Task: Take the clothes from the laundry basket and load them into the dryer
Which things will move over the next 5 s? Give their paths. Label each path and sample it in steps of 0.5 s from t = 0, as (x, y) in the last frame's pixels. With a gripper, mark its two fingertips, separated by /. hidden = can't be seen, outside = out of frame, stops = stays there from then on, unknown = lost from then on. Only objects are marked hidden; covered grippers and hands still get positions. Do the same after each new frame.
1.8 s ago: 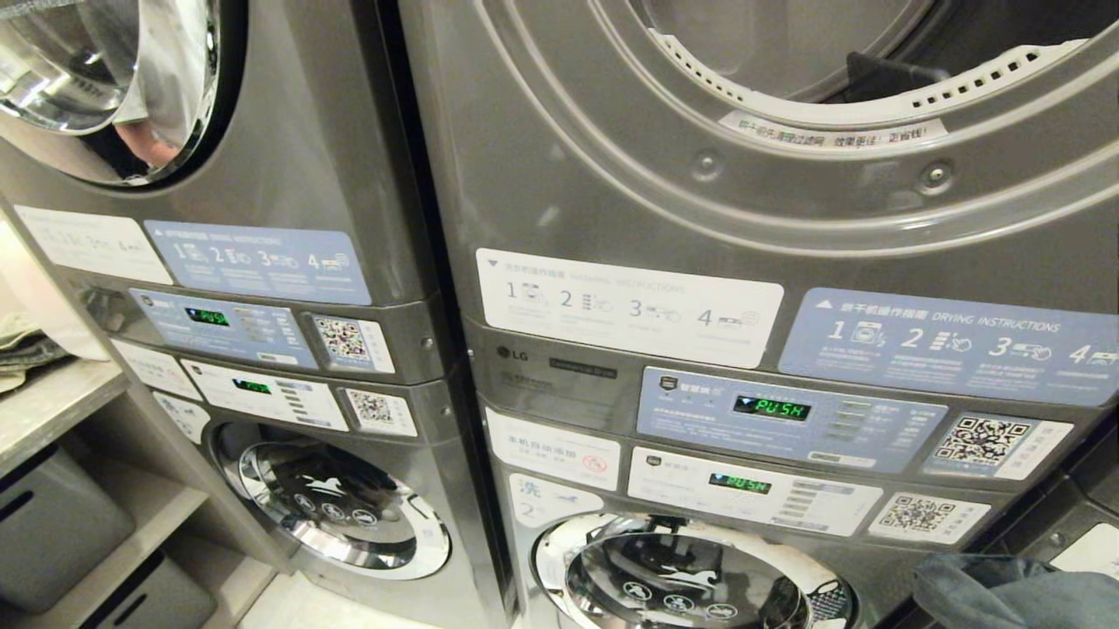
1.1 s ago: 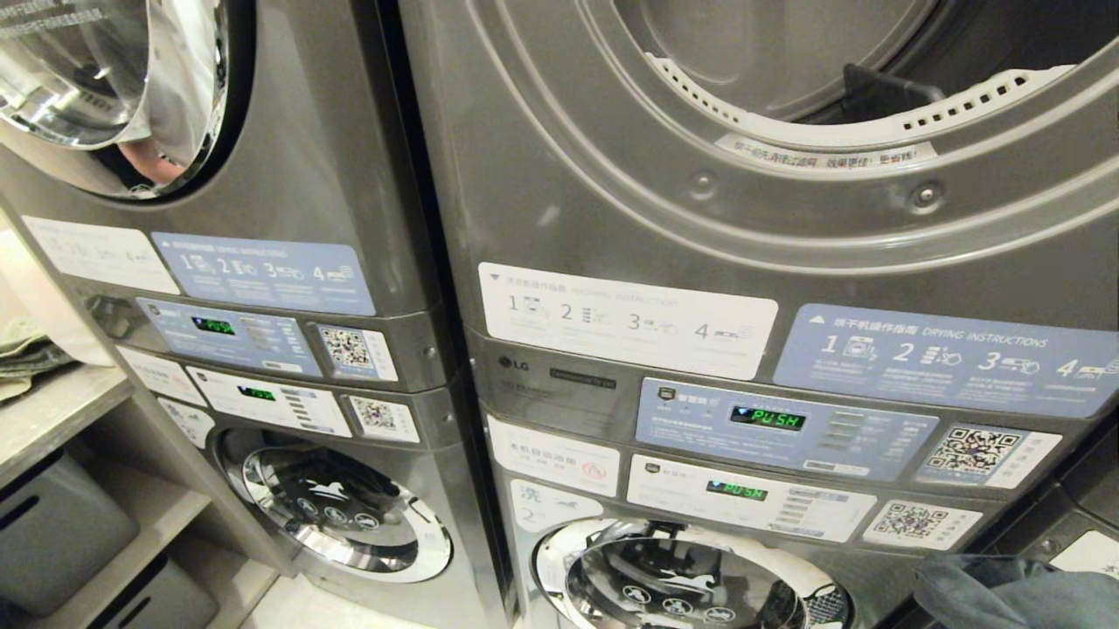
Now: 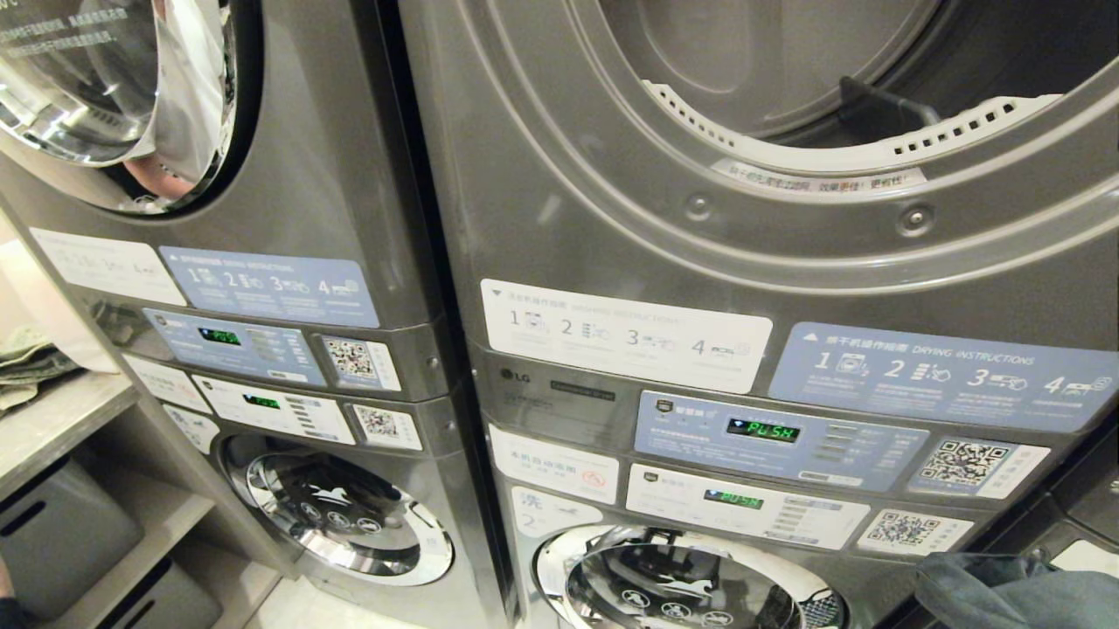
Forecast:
dark gray garment: (1023, 598) (1023, 598) (1022, 598) (1045, 538) (1013, 334) (849, 126) (778, 133) (768, 171) stops
right gripper: outside outside outside outside outside outside outside outside outside (768, 37)/(777, 23) (722, 98)/(732, 72)

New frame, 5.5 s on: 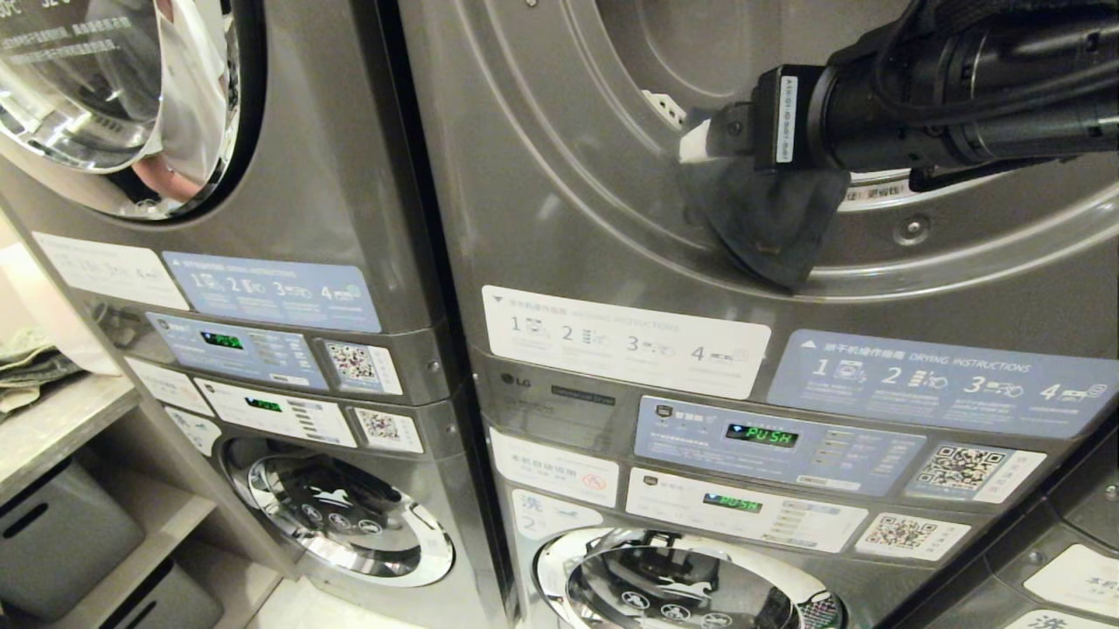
dark gray garment: (766, 178) (762, 178) (758, 178) (772, 167) (793, 94) (761, 100) (731, 108) hidden hidden hidden hidden
right gripper: (680, 155)/(691, 117) (693, 163)/(701, 132) (706, 170)/(712, 147) (703, 135)/(707, 124) (799, 29)/(804, 20) (748, 66)/(753, 54) (725, 76)/(732, 53) (779, 84)/(783, 56) (834, 124)/(839, 91) outside outside

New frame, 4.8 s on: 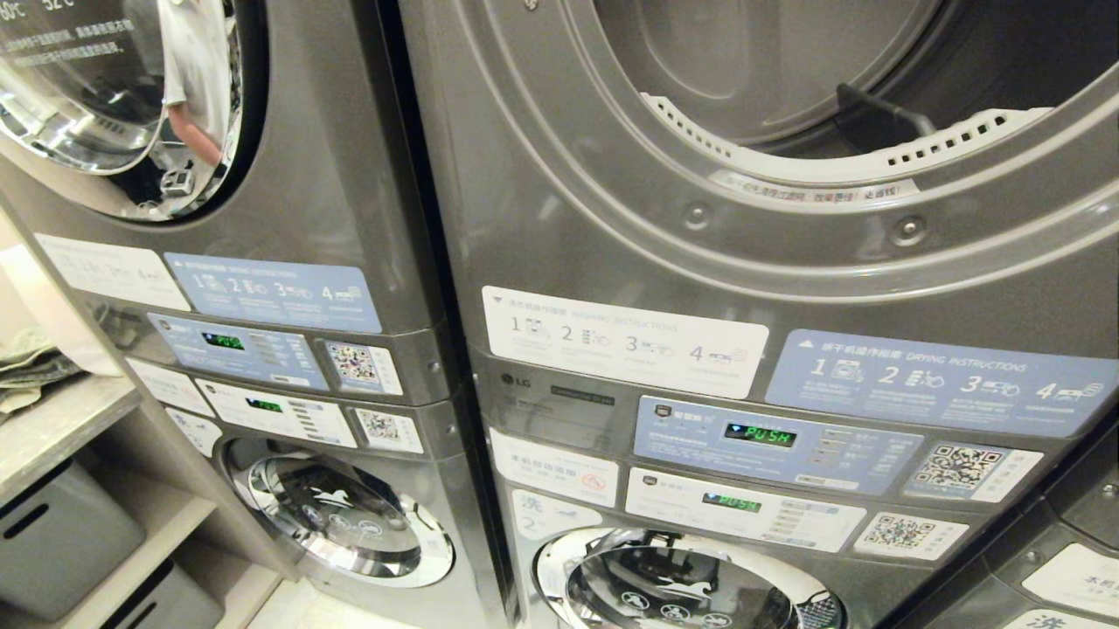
round glass dryer door: hidden hidden hidden hidden hidden hidden (1094, 87) (1097, 87) (1088, 91) (1049, 79) (1024, 73)

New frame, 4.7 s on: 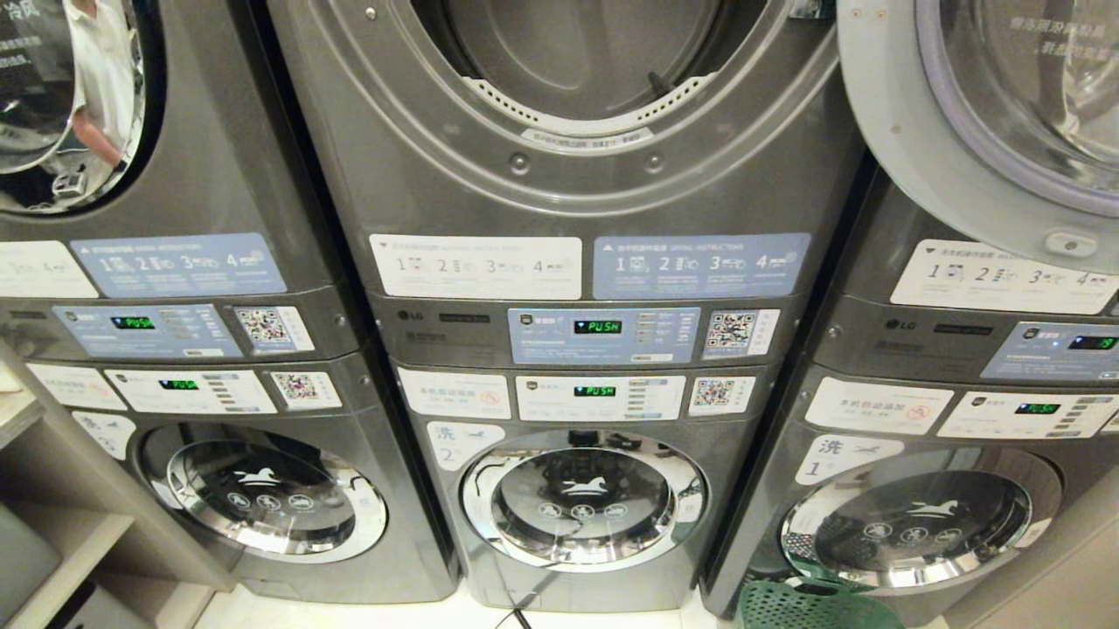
round glass dryer door: (1032, 73) (1014, 73) (962, 70) (920, 66) (878, 61) (865, 66) (851, 70) (843, 73) stops

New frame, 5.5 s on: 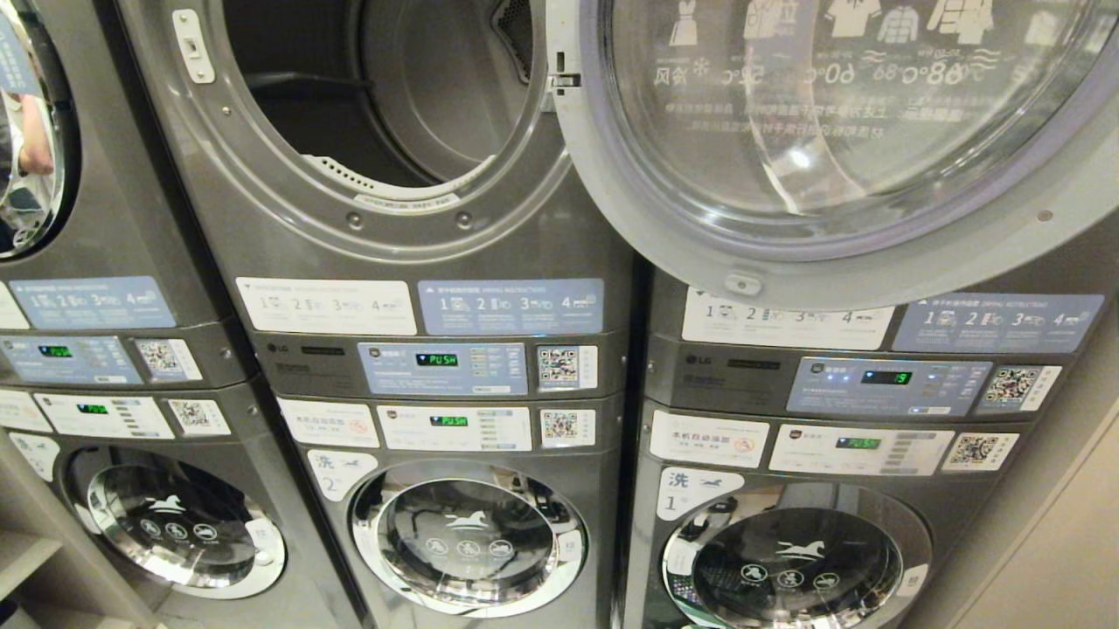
round glass dryer door: (843, 77) (837, 89) (743, 114) (441, 121) (351, 116) stops
right gripper: outside outside outside (1039, 444)/(1049, 423) (1093, 556)/(1101, 541) outside outside outside outside outside outside

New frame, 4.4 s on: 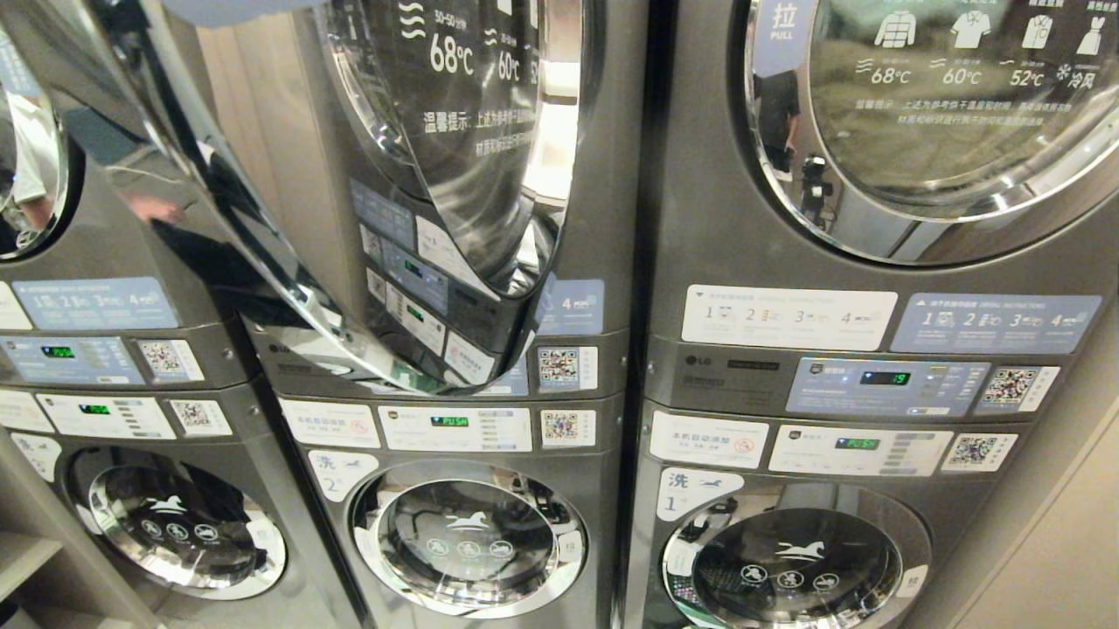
round glass dryer door: (353, 117) (353, 117) (353, 117) (353, 117) (353, 117) (353, 117) (324, 113) (286, 106) (280, 94) stops

